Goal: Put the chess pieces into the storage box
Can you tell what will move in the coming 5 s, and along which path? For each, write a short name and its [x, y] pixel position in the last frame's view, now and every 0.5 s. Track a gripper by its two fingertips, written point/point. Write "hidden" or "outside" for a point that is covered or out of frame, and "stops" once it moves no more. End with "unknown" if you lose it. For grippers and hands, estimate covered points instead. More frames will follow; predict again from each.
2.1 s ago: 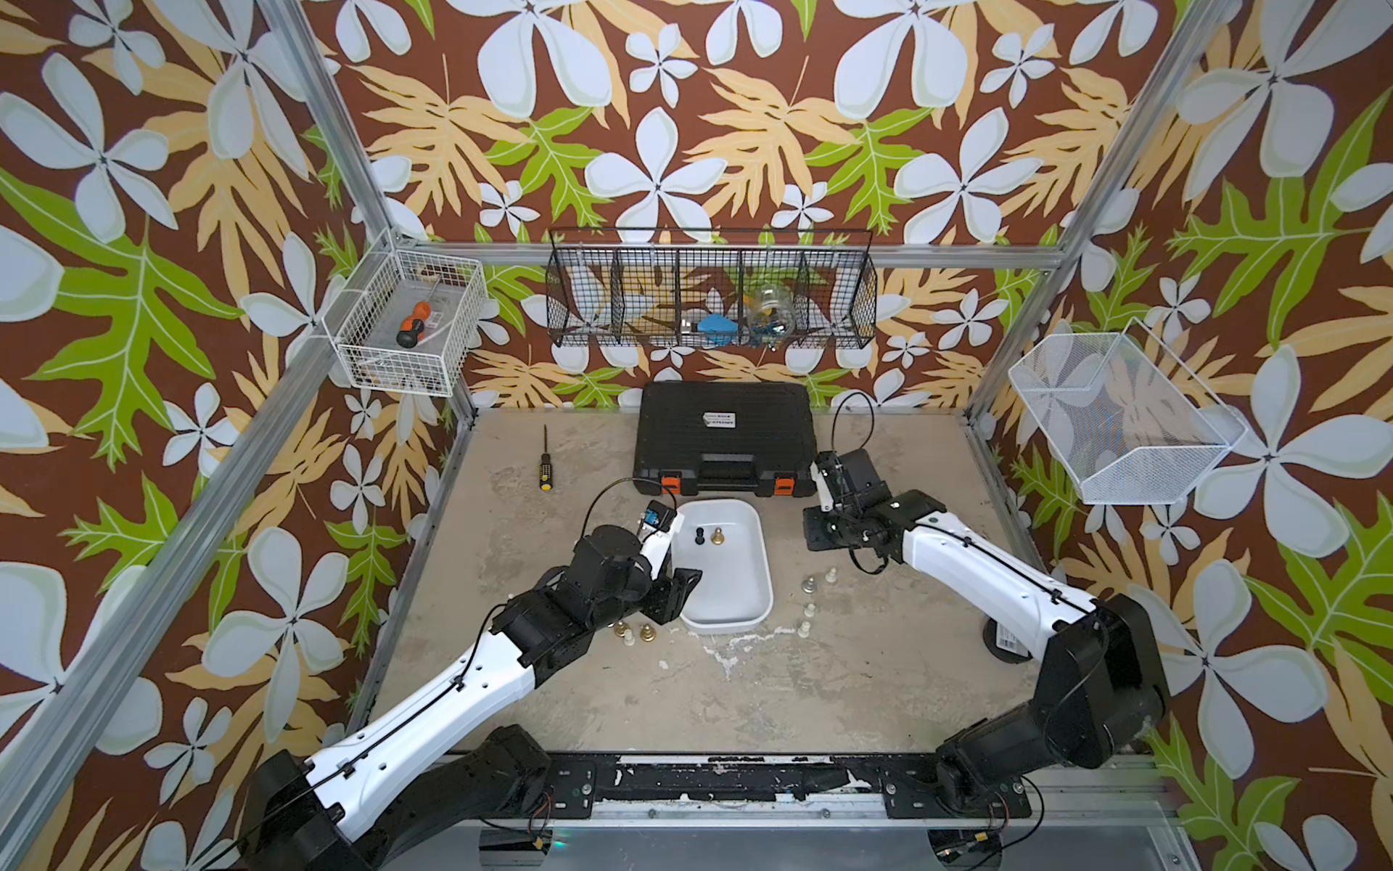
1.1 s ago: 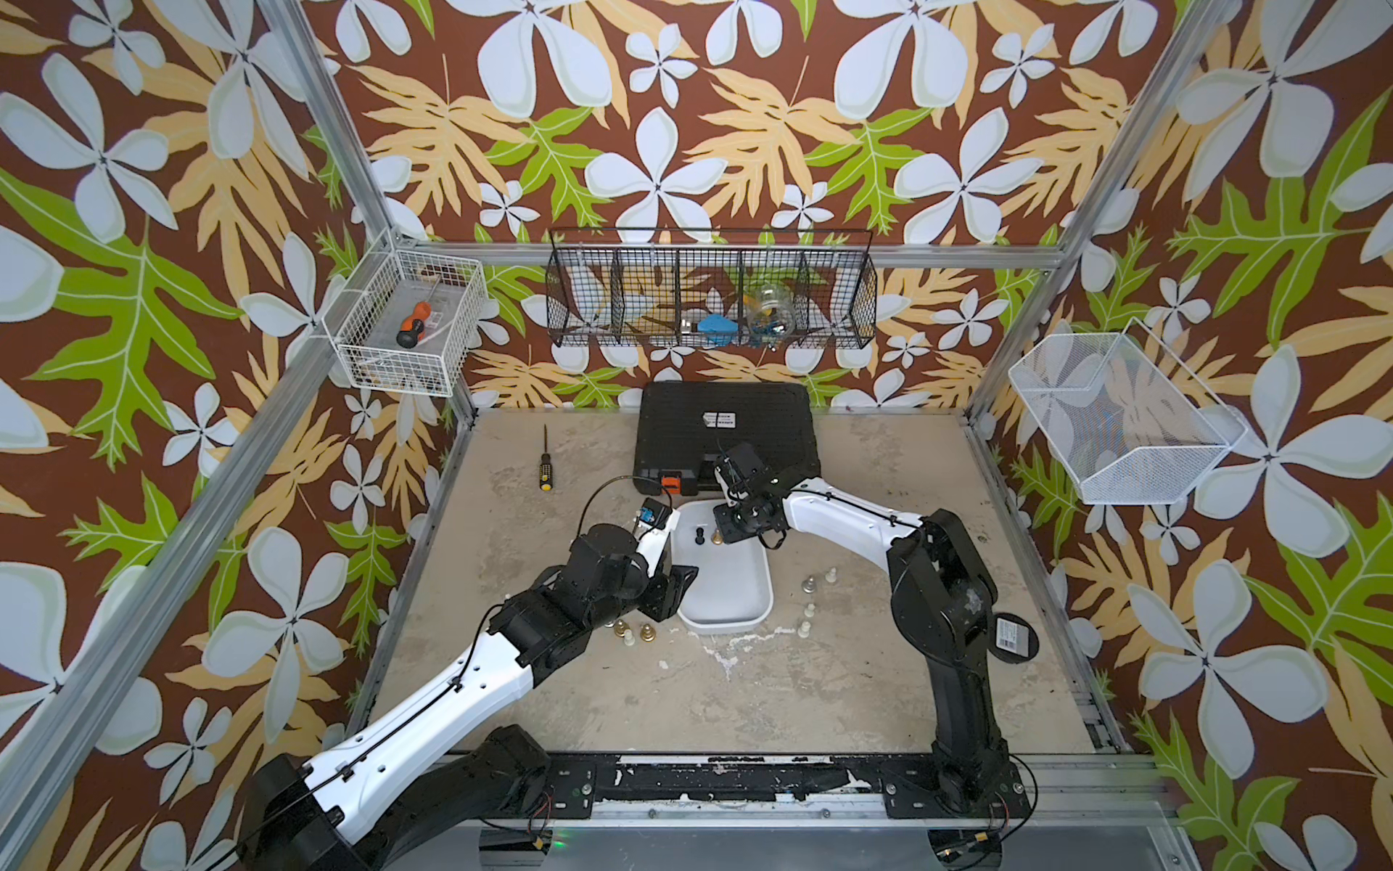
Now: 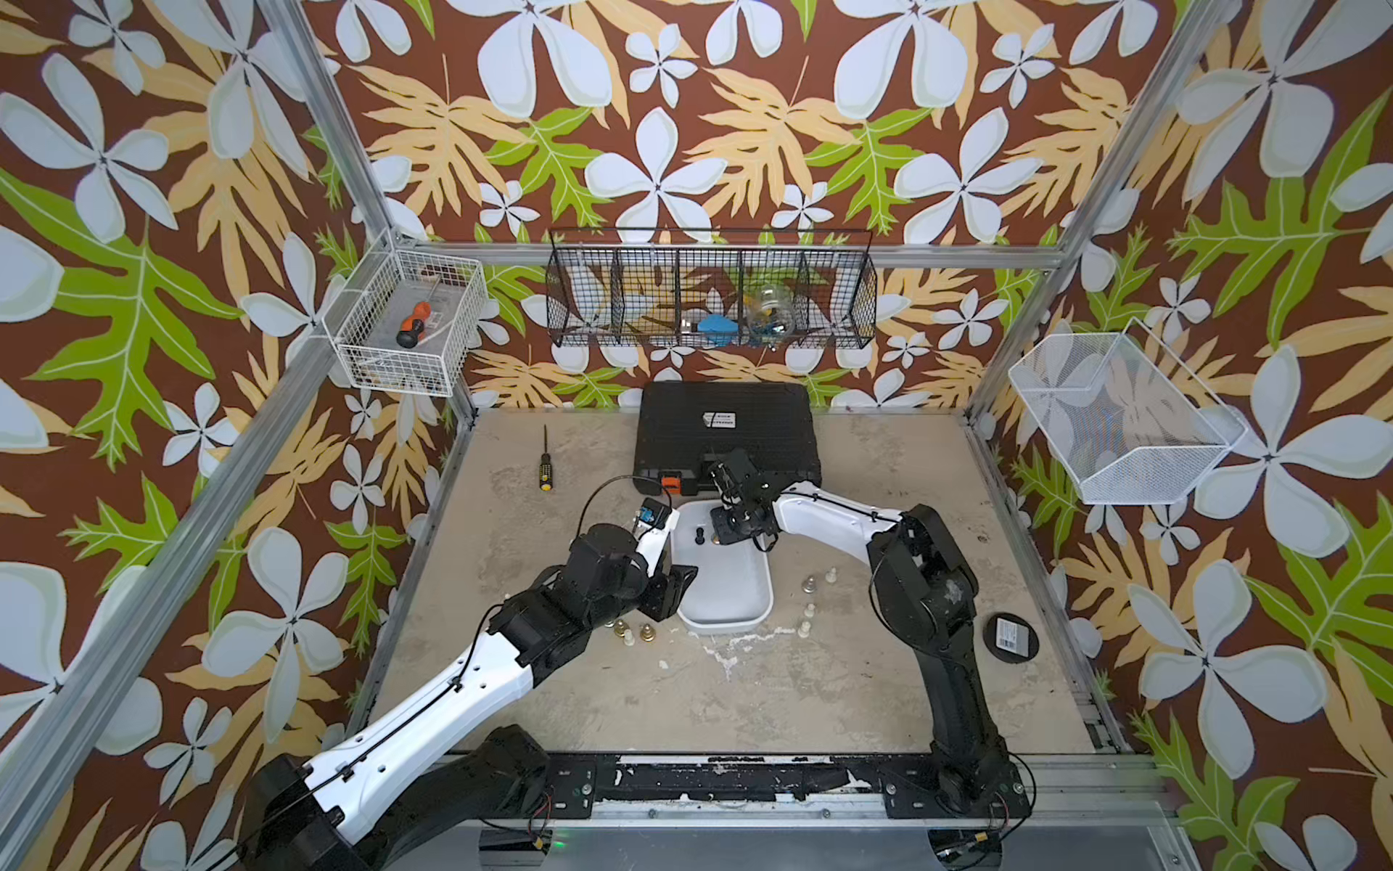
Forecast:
left gripper: [696, 566]/[690, 581] [696, 566]/[690, 581] [706, 574]/[699, 587] [728, 594]/[721, 607] [738, 603]/[729, 616] [740, 603]/[729, 616] [740, 603]/[729, 616] [708, 575]/[702, 589] [668, 552]/[663, 567] stops
right gripper: [731, 531]/[734, 544] [725, 520]/[729, 536] [770, 526]/[773, 541] [827, 561]/[829, 576] [825, 567]/[827, 579] [827, 571]/[827, 579] [827, 571]/[827, 579] [795, 545]/[797, 553] [717, 541]/[720, 550] [687, 550]/[692, 559] [691, 552]/[695, 562]

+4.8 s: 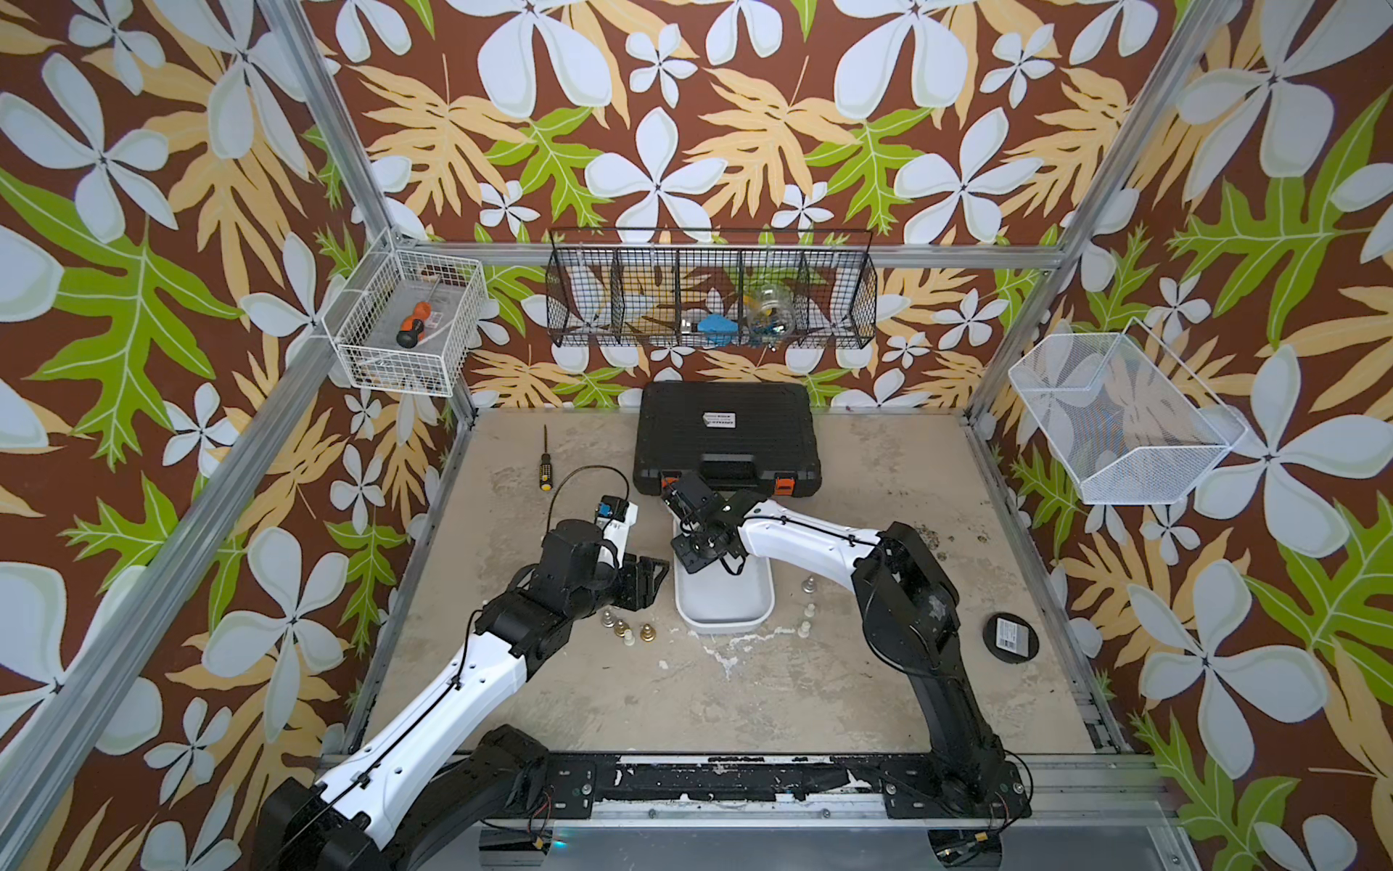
left gripper: [668, 562]/[664, 577] [671, 562]/[666, 577] [672, 562]/[668, 577] [678, 564]/[673, 579] [705, 573]/[699, 587] [732, 582]/[724, 595] [750, 618]/[741, 631] stops
right gripper: [690, 553]/[694, 562] [692, 551]/[697, 562] [691, 551]/[698, 563] [700, 552]/[708, 565] [748, 556]/[755, 571] [796, 561]/[802, 576] [811, 572]/[815, 587] [813, 597]/[817, 612] stops

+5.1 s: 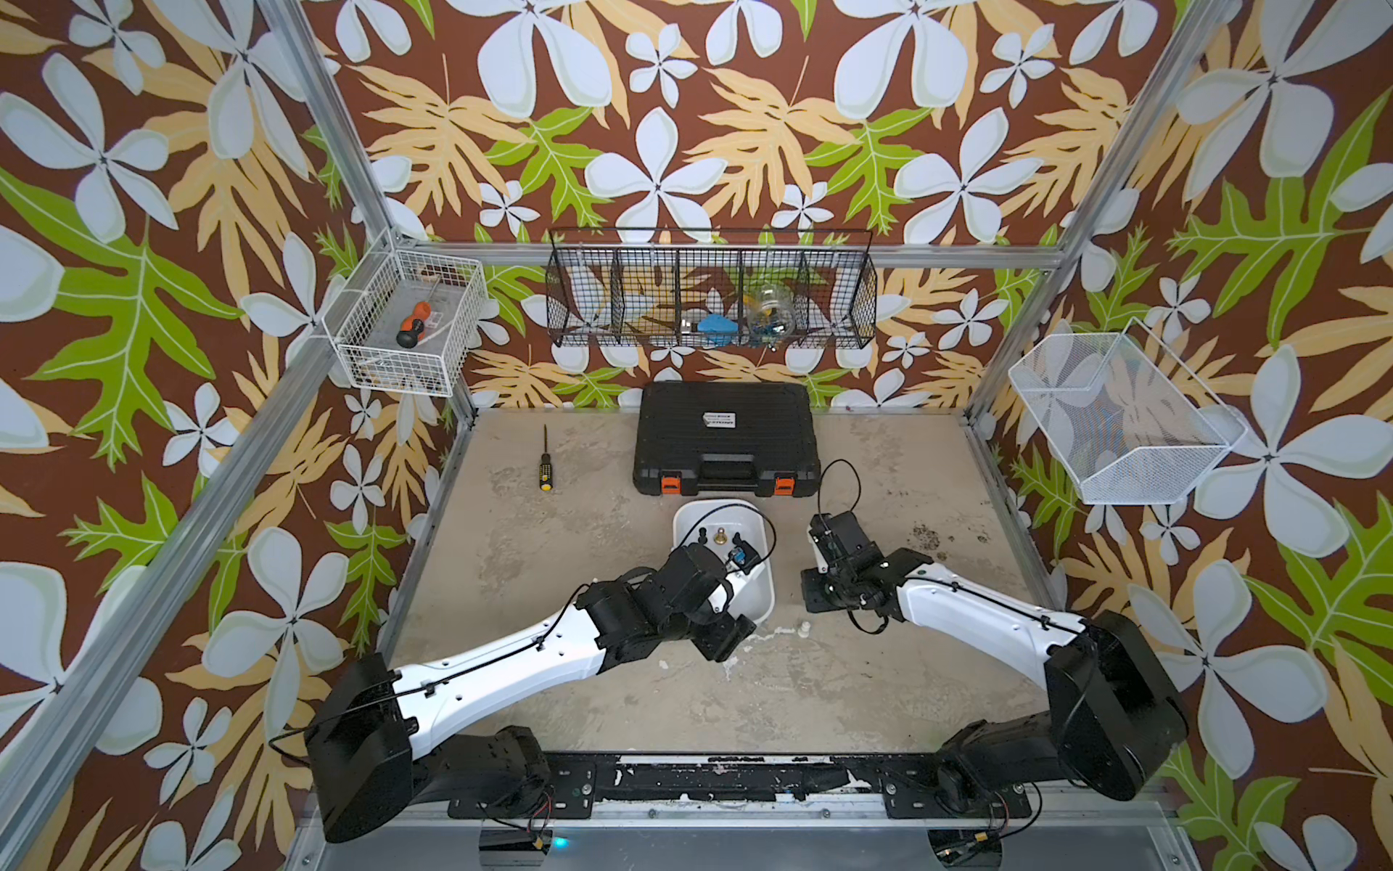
left gripper: [753, 625]/[744, 638] [706, 586]/[699, 601] [689, 574]/[682, 588] [690, 577]/[683, 590] [690, 577]/[683, 590] [690, 577]/[683, 590] [690, 577]/[683, 590] [690, 577]/[683, 590] [691, 577]/[685, 590] [714, 577]/[705, 593] [745, 614]/[735, 628]
right gripper: [808, 599]/[810, 608] [759, 566]/[763, 575] [727, 557]/[731, 566] [713, 560]/[717, 569] [709, 556]/[714, 564] [706, 552]/[712, 562] [705, 550]/[712, 562] [703, 549]/[712, 564] [707, 546]/[715, 561] [759, 544]/[766, 559] [789, 564]/[794, 580]

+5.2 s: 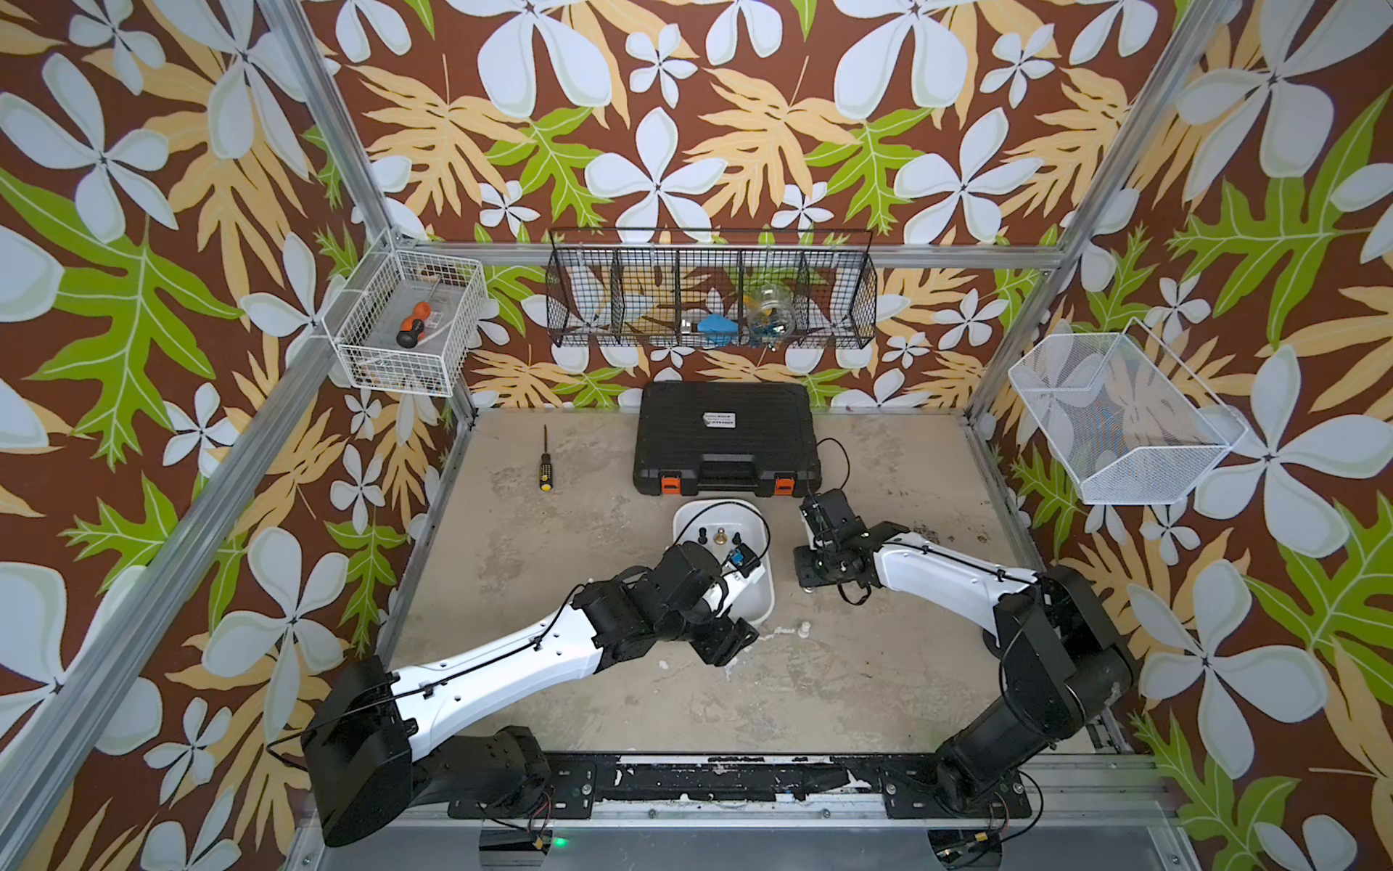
left gripper: [757, 629]/[747, 642] [757, 629]/[747, 642] [757, 629]/[747, 642] [757, 628]/[747, 641] [737, 600]/[727, 614] [715, 573]/[707, 588] stops
right gripper: [801, 573]/[805, 588] [804, 577]/[807, 589] [805, 579]/[808, 590] [802, 574]/[804, 585] [768, 563]/[772, 573] [733, 554]/[737, 563] [721, 557]/[725, 566] [723, 555]/[727, 564] [722, 555]/[727, 565] [719, 553]/[726, 568] [736, 550]/[742, 565]

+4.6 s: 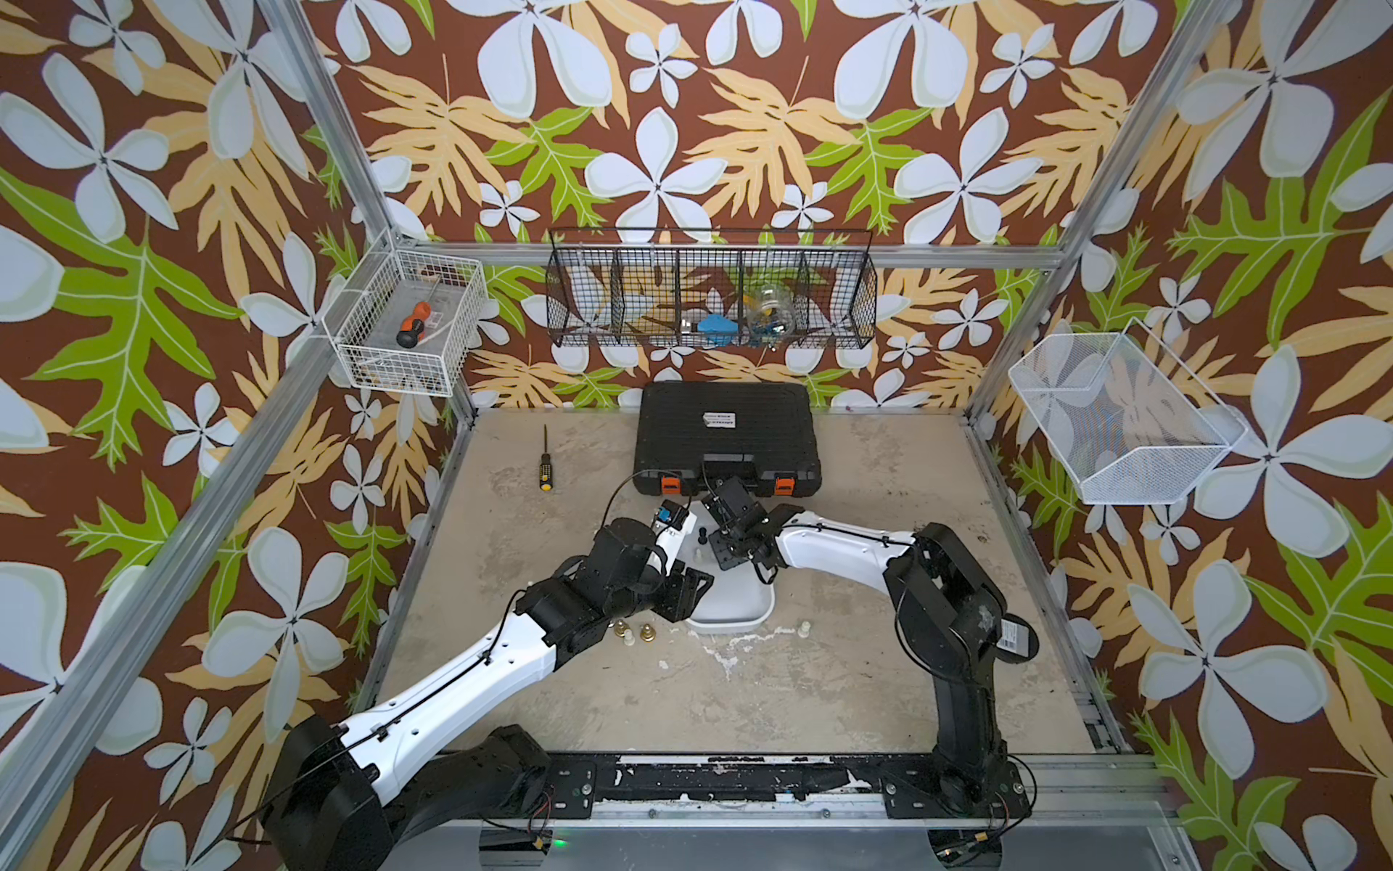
left gripper: [714, 575]/[705, 590] [714, 575]/[705, 590] [725, 590]/[718, 603] [734, 606]/[727, 619] [743, 618]/[734, 631] [744, 618]/[736, 631] [683, 564]/[676, 579] [661, 563]/[656, 576] stops
right gripper: [718, 553]/[725, 568] [740, 549]/[747, 564] [803, 601]/[812, 616] [803, 614]/[811, 630] [803, 625]/[809, 639] [801, 627]/[805, 636] [788, 587]/[793, 598] [730, 573]/[735, 582] [694, 575]/[699, 584] stops

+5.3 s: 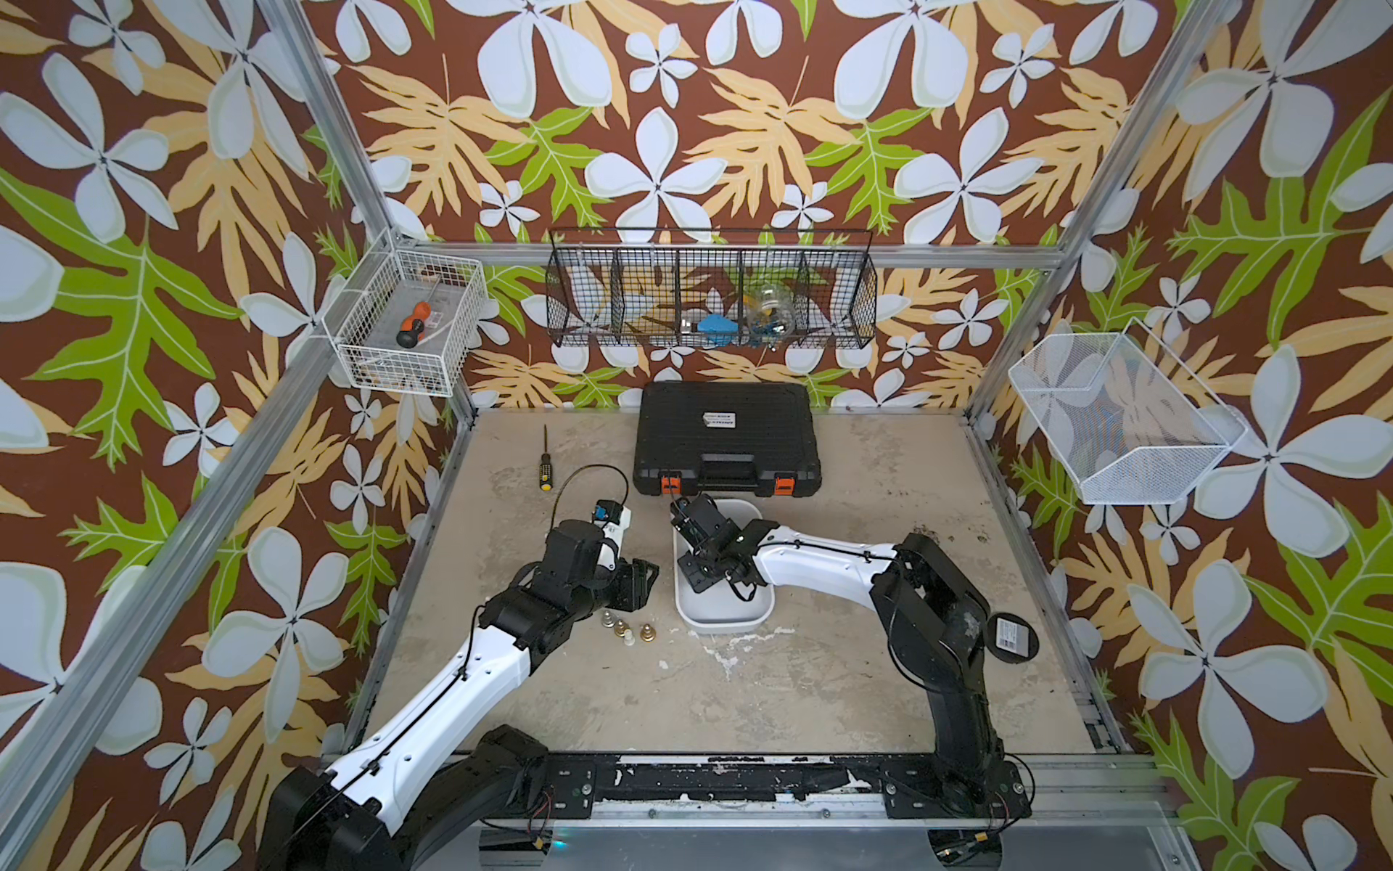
left gripper: [659, 566]/[655, 579] [659, 566]/[655, 579] [659, 566]/[655, 579] [649, 557]/[644, 575] [639, 575]/[632, 586] [629, 592]/[619, 597] [629, 591]/[618, 593] [635, 578]/[624, 580] [642, 565]/[631, 567] [683, 559]/[673, 560] [727, 557]/[716, 557]
right gripper: [692, 568]/[696, 577] [690, 566]/[699, 580] [692, 566]/[701, 581] [720, 573]/[729, 586] [731, 574]/[728, 593] [742, 576]/[727, 600] [749, 576]/[735, 602] [753, 575]/[749, 600] [758, 573]/[763, 598] [766, 571]/[775, 596] [773, 568]/[781, 594]

